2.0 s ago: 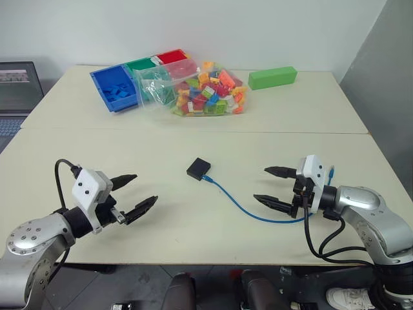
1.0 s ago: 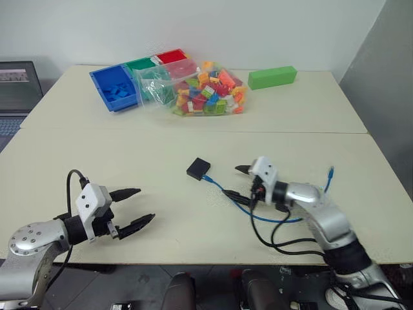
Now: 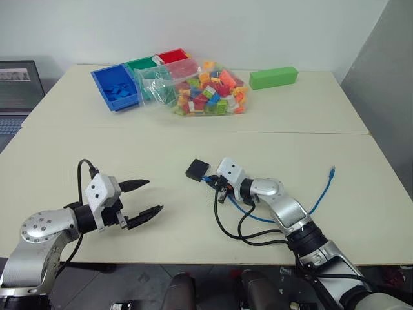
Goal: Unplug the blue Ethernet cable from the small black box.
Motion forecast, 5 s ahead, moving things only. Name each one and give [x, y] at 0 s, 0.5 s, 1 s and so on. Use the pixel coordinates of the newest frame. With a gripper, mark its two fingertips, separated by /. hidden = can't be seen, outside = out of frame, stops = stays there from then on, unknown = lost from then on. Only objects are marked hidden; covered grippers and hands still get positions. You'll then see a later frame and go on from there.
small black box: [197, 170] [191, 168] [185, 166] [182, 165] [187, 169] [189, 173] [190, 174] [189, 173] [189, 173] [191, 174] [193, 175]
blue Ethernet cable: [273, 201] [273, 196] [273, 191] [274, 189] [277, 192] [278, 194] stops
left gripper: [150, 181]/[163, 206] [162, 175]/[172, 192] [175, 168]/[180, 179] [183, 164]/[186, 171] [188, 168]/[191, 174] [190, 172]/[192, 177] [190, 172]/[192, 178] [190, 172]/[192, 178] [190, 172]/[192, 178] [192, 172]/[194, 178] [194, 174]/[196, 180]
right gripper: [209, 177]/[206, 181] [205, 173]/[204, 178] [202, 169]/[202, 174] [200, 167]/[202, 175] [204, 169]/[207, 193] [207, 171]/[203, 192] [207, 171]/[202, 187] [207, 172]/[203, 185] [206, 172]/[203, 183] [205, 176]/[203, 180] [207, 177]/[206, 181]

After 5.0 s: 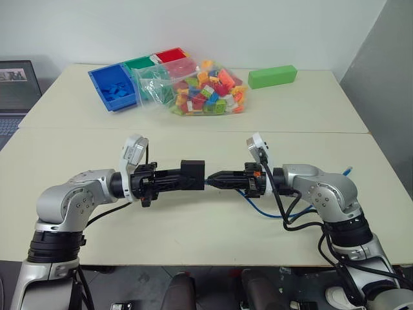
small black box: [193, 175] [191, 173] [189, 172] [190, 172] [190, 172] [190, 172] [190, 172] [188, 174] [183, 172] [185, 167] [165, 159]
blue Ethernet cable: [279, 196] [277, 195] [277, 194] [277, 194] [277, 194] [277, 194] [278, 193] [279, 197] [293, 194] [310, 182] [312, 183]
left gripper: [194, 174]/[196, 180] [192, 172]/[194, 178] [190, 171]/[192, 177] [190, 171]/[192, 177] [191, 170]/[193, 176] [191, 170]/[193, 176] [190, 170]/[193, 176] [188, 173]/[190, 179] [184, 171]/[186, 177] [185, 165]/[188, 172] [164, 156]/[170, 163]
right gripper: [207, 177]/[206, 181] [210, 174]/[208, 180] [214, 170]/[211, 180] [205, 171]/[201, 181] [205, 175]/[197, 187] [205, 173]/[200, 184] [206, 175]/[202, 180] [215, 178]/[212, 182] [241, 168]/[237, 172] [269, 142]/[265, 145] [247, 143]/[240, 156]

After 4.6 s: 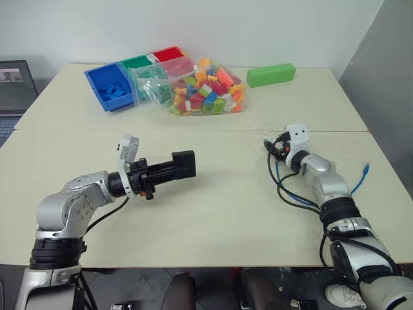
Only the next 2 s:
small black box: [184, 165] [161, 158] [142, 152] stops
left gripper: [184, 163]/[187, 170] [159, 154]/[166, 161] [138, 148]/[151, 155] [126, 151]/[148, 161] [95, 150]/[119, 166]
right gripper: [268, 141]/[265, 144] [241, 144]/[234, 158] [219, 146]/[209, 170] [225, 147]/[216, 172] [263, 146]/[256, 170]

